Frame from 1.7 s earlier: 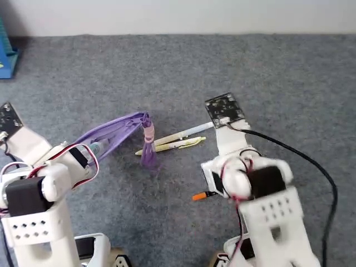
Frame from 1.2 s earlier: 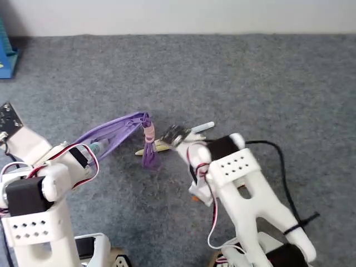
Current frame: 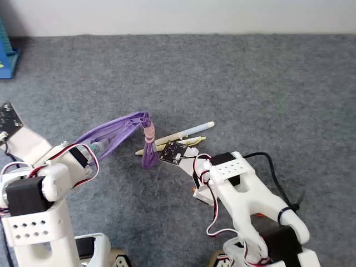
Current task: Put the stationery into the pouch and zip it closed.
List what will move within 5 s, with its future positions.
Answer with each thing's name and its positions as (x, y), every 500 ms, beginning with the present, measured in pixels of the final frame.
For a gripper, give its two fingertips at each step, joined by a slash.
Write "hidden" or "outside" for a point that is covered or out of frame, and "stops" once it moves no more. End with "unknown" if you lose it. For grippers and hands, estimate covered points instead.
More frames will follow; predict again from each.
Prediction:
orange and black marker: (229, 202) (225, 188) (211, 169) (181, 137) (147, 113) (100, 112) (101, 142) (102, 149) stops
right gripper: (211, 199)/(216, 193) (214, 177)/(220, 172) (201, 147)/(209, 144) (170, 109)/(182, 105) (135, 92)/(148, 86) (84, 102)/(96, 93) (93, 120)/(110, 99) (177, 107)/(192, 101) (208, 129)/(226, 131) (202, 120)/(217, 129) (204, 121)/(215, 131)

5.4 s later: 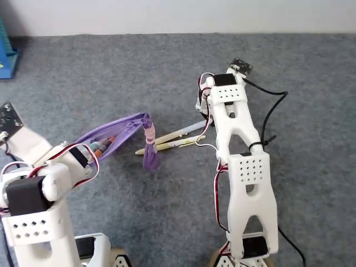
pale blue and cream pen: (181, 133) (185, 127) (191, 106) (173, 103) (153, 105) (114, 114) (105, 127) (105, 142) (104, 149) stops
yellow patterned pen: (171, 145) (174, 154) stops
right gripper: (208, 119)/(212, 126) (205, 99)/(211, 104) (205, 74)/(213, 76) (189, 60)/(200, 60) (167, 71)/(178, 65) (109, 77)/(120, 70) (102, 86)/(119, 79) (109, 97)/(133, 91) (160, 107)/(184, 106) (189, 128)/(208, 132) (189, 140)/(204, 147)

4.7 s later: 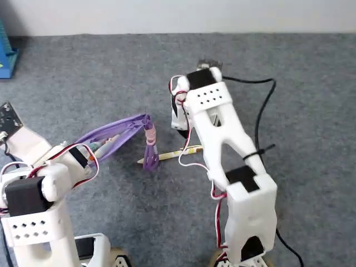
purple mesh zipper pouch: (106, 142) (106, 142) (106, 142) (106, 142) (106, 142) (106, 142) (106, 133) (106, 123) stops
yellow patterned pen: (174, 154) (174, 154) (174, 154) (169, 159) (176, 145) (184, 114) (175, 119) (102, 89) hidden hidden hidden
left gripper: (78, 157)/(81, 160) (78, 157)/(81, 160) (78, 157)/(81, 160) (78, 157)/(81, 160) (78, 157)/(81, 160) (78, 157)/(81, 160) (77, 152)/(81, 156) (75, 139)/(78, 142) stops
right gripper: (187, 139)/(205, 145) (190, 142)/(204, 149) (192, 145)/(203, 153) (194, 142)/(199, 149) (191, 113)/(199, 116) (191, 81)/(198, 83) (176, 80)/(184, 76) (82, 60)/(90, 52) (105, 69)/(118, 63) (128, 79)/(146, 74) (137, 96)/(157, 89)

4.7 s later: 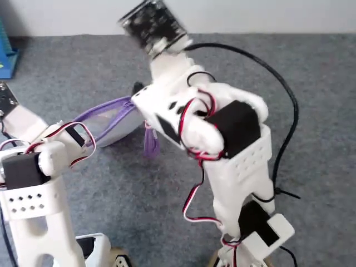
purple mesh zipper pouch: (106, 123) (106, 123) (106, 123) (105, 123) (107, 122) (121, 128) (132, 129) (129, 128) (143, 132) (172, 127) (208, 123)
orange and black marker: hidden hidden hidden hidden hidden hidden (129, 144) (132, 133) hidden hidden (195, 111)
left gripper: (75, 139)/(78, 142) (75, 139)/(78, 142) (75, 139)/(78, 142) (75, 139)/(78, 142) (75, 139)/(78, 142) (76, 149)/(112, 135) (83, 160)/(138, 142) (100, 171)/(142, 169) (90, 146)/(129, 139) (104, 120)/(141, 114) (154, 118)/(191, 122)
right gripper: (137, 83)/(157, 78) (138, 105)/(157, 97) (139, 127)/(157, 115) (133, 117)/(146, 111) (142, 110)/(154, 106) (154, 104)/(167, 98) (161, 94)/(174, 85) (155, 91)/(169, 80) (172, 124)/(185, 113) (196, 150)/(210, 140) (221, 156)/(235, 148)

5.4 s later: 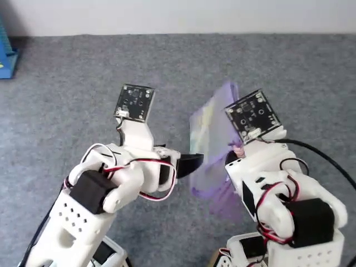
purple mesh zipper pouch: (215, 141) (214, 133) (208, 127) (190, 134) (183, 142) (185, 144) (190, 143) (202, 142) (195, 136) (199, 137) (200, 133)
orange and black marker: hidden hidden hidden (189, 136) hidden hidden hidden (203, 119) hidden hidden hidden
pale blue and cream pen: (205, 128) (205, 129) hidden (187, 133) hidden hidden hidden (202, 127) hidden hidden hidden
yellow patterned pen: (204, 127) (204, 130) hidden (184, 135) hidden hidden hidden (200, 132) hidden hidden hidden
left gripper: (165, 145)/(203, 156) (156, 127)/(194, 138) (128, 117)/(167, 123) (94, 126)/(134, 124) (104, 122)/(143, 120) (141, 113)/(177, 115) (159, 126)/(193, 130) (147, 146)/(178, 153) (145, 165)/(174, 174) (141, 158)/(173, 164) (146, 163)/(183, 170)
right gripper: (230, 153)/(243, 146) (230, 145)/(242, 138) (220, 147)/(232, 139) (190, 173)/(198, 164) (173, 189)/(179, 180) (173, 189)/(179, 180) (183, 184)/(190, 175) (208, 171)/(217, 161) (214, 169)/(226, 160) (214, 163)/(228, 157) (210, 144)/(224, 138)

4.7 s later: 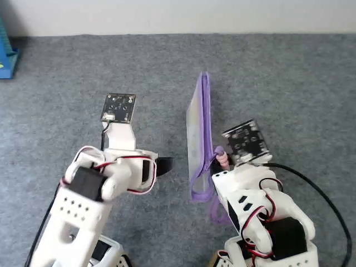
purple mesh zipper pouch: (200, 137) (200, 130) (194, 125) (172, 126) (164, 123) (156, 127) (152, 128) (150, 128) (150, 127) (152, 132) (149, 133)
orange and black marker: hidden hidden (199, 142) (178, 149) hidden hidden hidden hidden hidden hidden hidden
pale blue and cream pen: hidden hidden hidden (178, 147) (182, 134) (170, 144) (165, 147) hidden hidden hidden hidden
yellow patterned pen: hidden hidden hidden (177, 148) (179, 138) (166, 147) (161, 149) hidden hidden hidden hidden
left gripper: (139, 156)/(173, 160) (151, 168)/(189, 176) (152, 167)/(193, 173) (126, 153)/(175, 151) (113, 150)/(168, 148) (87, 123)/(147, 130) (97, 112)/(154, 130) (126, 117)/(169, 142) (128, 117)/(152, 123) (128, 105)/(166, 127) (139, 108)/(164, 129)
right gripper: (214, 161)/(228, 156) (207, 133)/(221, 127) (189, 94)/(204, 88) (180, 78)/(195, 70) (188, 73)/(202, 66) (170, 92)/(183, 82) (157, 105)/(170, 94) (153, 114)/(165, 103) (160, 115)/(172, 104) (162, 120)/(174, 108) (161, 123)/(172, 112)

